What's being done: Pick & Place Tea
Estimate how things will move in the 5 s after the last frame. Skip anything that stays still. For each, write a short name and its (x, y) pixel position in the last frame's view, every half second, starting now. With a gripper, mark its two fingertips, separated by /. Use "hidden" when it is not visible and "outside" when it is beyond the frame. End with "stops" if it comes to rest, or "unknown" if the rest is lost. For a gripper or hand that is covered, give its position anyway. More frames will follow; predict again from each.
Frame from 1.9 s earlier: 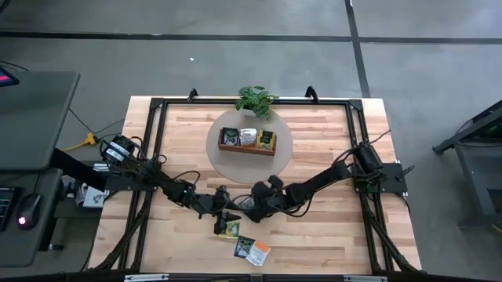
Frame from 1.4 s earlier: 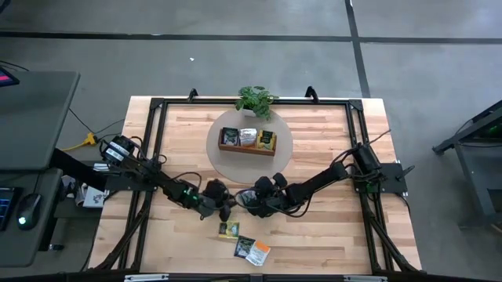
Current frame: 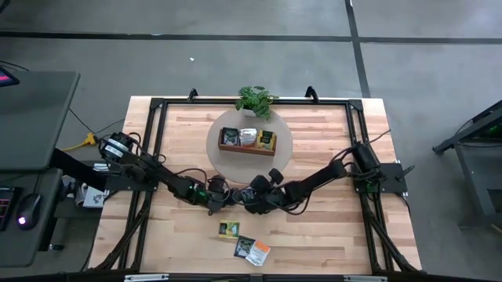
robot's right gripper: (250, 183)/(250, 183) (253, 192)/(253, 192) (254, 190)/(254, 190) (249, 189)/(249, 189) (255, 190)/(255, 190) (255, 193)/(255, 193) (253, 195)/(253, 195) (253, 195)/(253, 195) (254, 196)/(254, 196) (252, 197)/(252, 197) (250, 198)/(250, 198)

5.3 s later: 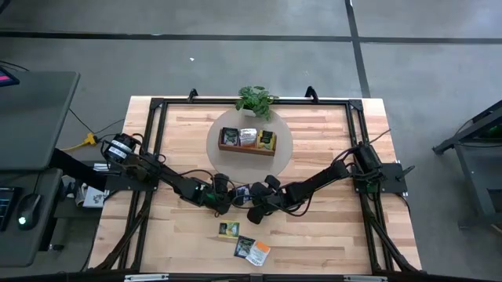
robot's left gripper: (236, 193)/(242, 194) (239, 194)/(240, 195) (240, 195)/(240, 195) (244, 195)/(244, 195) (239, 192)/(239, 192) (224, 177)/(224, 177) (221, 155)/(221, 155) (219, 139)/(219, 139) (222, 132)/(222, 132) (226, 135)/(226, 135) (226, 136)/(226, 137)
robot's right gripper: (249, 198)/(249, 198) (249, 198)/(249, 198) (250, 200)/(250, 200) (258, 197)/(258, 197) (253, 198)/(253, 198) (251, 198)/(251, 198) (265, 198)/(265, 198) (270, 197)/(270, 197) stops

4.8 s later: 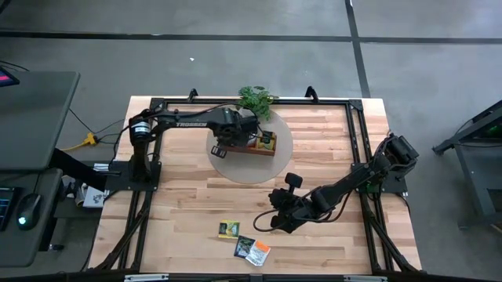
robot's left gripper: (226, 137)/(226, 137) (227, 136)/(226, 137) (227, 125)/(225, 133) (226, 128)/(225, 137) (217, 163)/(217, 172) (212, 203)/(213, 212) (212, 216)/(213, 225) (215, 220)/(216, 229) (215, 220)/(217, 229) (218, 214)/(222, 219) (223, 217)/(228, 221)
robot's right gripper: (269, 195)/(269, 195) (269, 195)/(269, 195) (269, 196)/(269, 196) (269, 197)/(269, 197) (269, 198)/(269, 198) (249, 217)/(249, 217) (236, 229)/(236, 229) (237, 229)/(237, 229) (238, 228)/(238, 228) (239, 223)/(239, 223) (238, 221)/(238, 221)

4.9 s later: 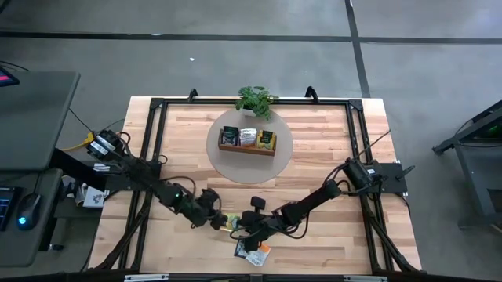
yellow tea packet: (231, 222) (231, 222) (231, 222) (233, 223) (235, 224) (236, 223) (237, 221) (237, 220) hidden (272, 154) (269, 146)
robot's left gripper: (221, 215)/(226, 219) (225, 219)/(227, 220) (226, 218)/(226, 218) (228, 221)/(228, 221) (231, 223)/(231, 223) (233, 222)/(233, 222) (234, 220)/(234, 220) (236, 212)/(236, 219) (224, 189)/(227, 201) (212, 181)/(217, 192) (217, 184)/(221, 196)
robot's right gripper: (239, 221)/(239, 221) (238, 220)/(238, 220) (237, 220)/(237, 220) (240, 219)/(240, 219) (237, 226)/(237, 220) (235, 223)/(235, 219) (235, 218)/(235, 218) (235, 219)/(235, 219) (243, 203)/(243, 203) (266, 170)/(266, 170) (275, 146)/(275, 145)

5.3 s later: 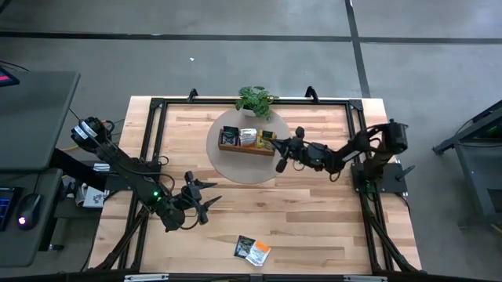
white and orange tea packet: (258, 253) (258, 253) (258, 253) (258, 253) (258, 253) (258, 253) (258, 253) (258, 253) (258, 253) (257, 249) (251, 229)
robot's right gripper: (270, 140)/(270, 140) (265, 138)/(265, 138) (267, 139)/(268, 138) (266, 138)/(269, 134) (267, 157)/(270, 151) (270, 201)/(270, 195) (257, 231)/(257, 231) (263, 249)/(263, 249) (264, 251)/(264, 251) (264, 254)/(264, 254) (256, 227)/(256, 227)

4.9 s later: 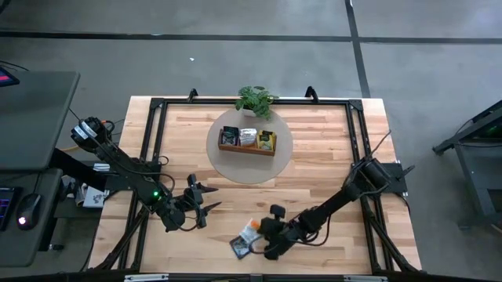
white and orange tea packet: (252, 232) (248, 219) (245, 213) (243, 212) (242, 212) (239, 209) (243, 202) (243, 202) (243, 202) (242, 199) (241, 197)
robot's left gripper: (218, 190)/(221, 202) (219, 180)/(225, 189) (226, 187)/(231, 195) (227, 192)/(233, 199) (227, 192)/(233, 199) (227, 192)/(233, 199) (227, 193)/(233, 199) (228, 194)/(235, 198) (230, 198)/(237, 201) (232, 199)/(238, 201) (234, 198)/(238, 200)
robot's right gripper: (257, 233)/(257, 233) (251, 208)/(251, 208) (249, 217)/(249, 217) (245, 212)/(245, 212) (246, 210)/(246, 210) (245, 208)/(245, 208) (250, 205)/(250, 205) (250, 203)/(250, 203) (249, 202)/(249, 202) (245, 198)/(245, 198) (244, 198)/(244, 198)

